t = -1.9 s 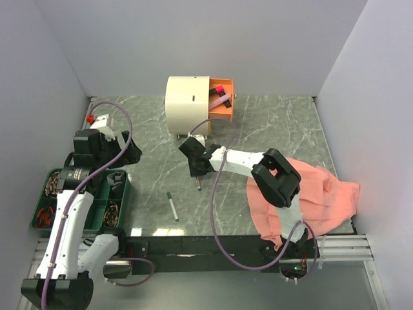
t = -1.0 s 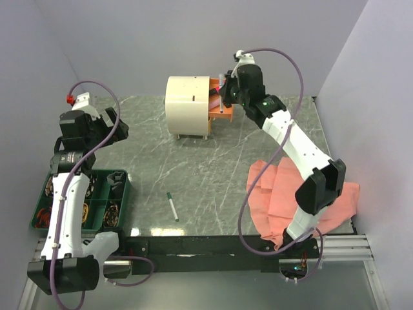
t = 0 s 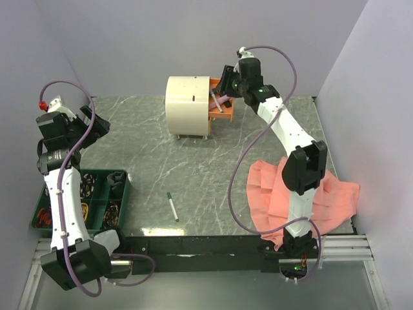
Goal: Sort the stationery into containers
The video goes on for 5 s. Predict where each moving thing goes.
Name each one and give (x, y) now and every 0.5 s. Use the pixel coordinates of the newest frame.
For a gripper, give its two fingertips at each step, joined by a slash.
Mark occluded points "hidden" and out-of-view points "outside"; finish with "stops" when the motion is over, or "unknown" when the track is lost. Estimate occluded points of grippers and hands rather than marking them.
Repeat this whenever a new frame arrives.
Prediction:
white pen with blue tip: (216, 101) hidden (208, 106) stops
white marker with green cap: (172, 207) (172, 207) (172, 207) (172, 205) (170, 199) (191, 151) (228, 87) (225, 87) (222, 88) (217, 96) (217, 96)
robot's left gripper: (89, 135)/(108, 123) (87, 132)/(107, 121) (75, 130)/(98, 120) (80, 130)/(105, 121) (80, 130)/(105, 121) (88, 125)/(112, 118) (97, 122)/(120, 117) (94, 122)/(117, 117) (93, 124)/(116, 118) (115, 113)/(135, 110) (135, 97)/(138, 97)
robot's right gripper: (217, 88)/(226, 89) (184, 162)/(194, 158) (173, 200)/(181, 195) (169, 210)/(178, 205) (170, 203)/(170, 203) (179, 124)/(179, 124) (230, 88)/(230, 88) (226, 89)/(226, 89) (218, 88)/(228, 88) (257, 74)/(257, 74) (249, 90)/(249, 90)

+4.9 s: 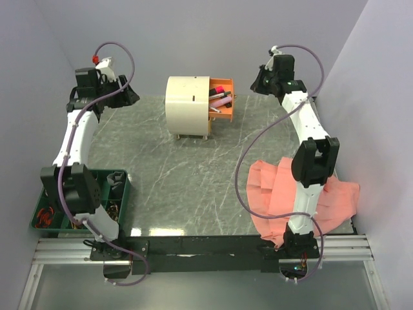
orange drawer: (216, 99) (216, 99) (211, 99) (206, 99) (201, 98) (196, 98) (192, 98) (192, 98) (192, 98) stops
robot's left gripper: (127, 99)/(139, 97) (158, 104)/(158, 104) (164, 104)/(164, 104) (166, 103)/(166, 103) (162, 103)/(162, 103) (147, 111)/(147, 111) (166, 126)/(166, 126) (173, 130)/(173, 130) (163, 122)/(163, 122) (153, 110)/(153, 110) (152, 91)/(152, 91)
robot's right gripper: (252, 88)/(252, 88) (238, 90)/(238, 90) (230, 89)/(230, 89) (213, 91)/(213, 91) (211, 90)/(211, 90) (237, 86)/(237, 86) (214, 82)/(223, 84) (207, 76)/(215, 77) (209, 93)/(213, 93) (210, 99)/(214, 99) (214, 115)/(217, 114)

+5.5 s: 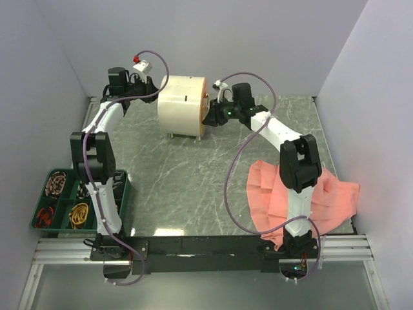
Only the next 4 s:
orange drawer: (186, 98) (185, 99) (183, 100) (183, 100) (183, 100) (184, 101) (184, 103) (182, 111) (183, 110)
round cream drawer cabinet: (183, 107) (182, 107) (181, 107) (181, 107) (181, 107) (181, 108) (182, 110) (182, 118) (183, 118)
robot's left gripper: (162, 92)/(164, 93) (158, 83)/(162, 86) (120, 89)/(121, 89) (135, 107)/(135, 107) (146, 121)/(146, 121) (149, 112)/(149, 112) (152, 103)/(152, 103) (156, 98)/(156, 98) (116, 91)/(136, 89)
robot's right gripper: (202, 123)/(205, 121) (179, 133)/(182, 130) (215, 108)/(217, 107) (218, 87)/(223, 86) (214, 87)/(219, 86) (209, 101)/(214, 100) (211, 103)/(215, 102) (210, 120)/(213, 119) (232, 104)/(249, 103)

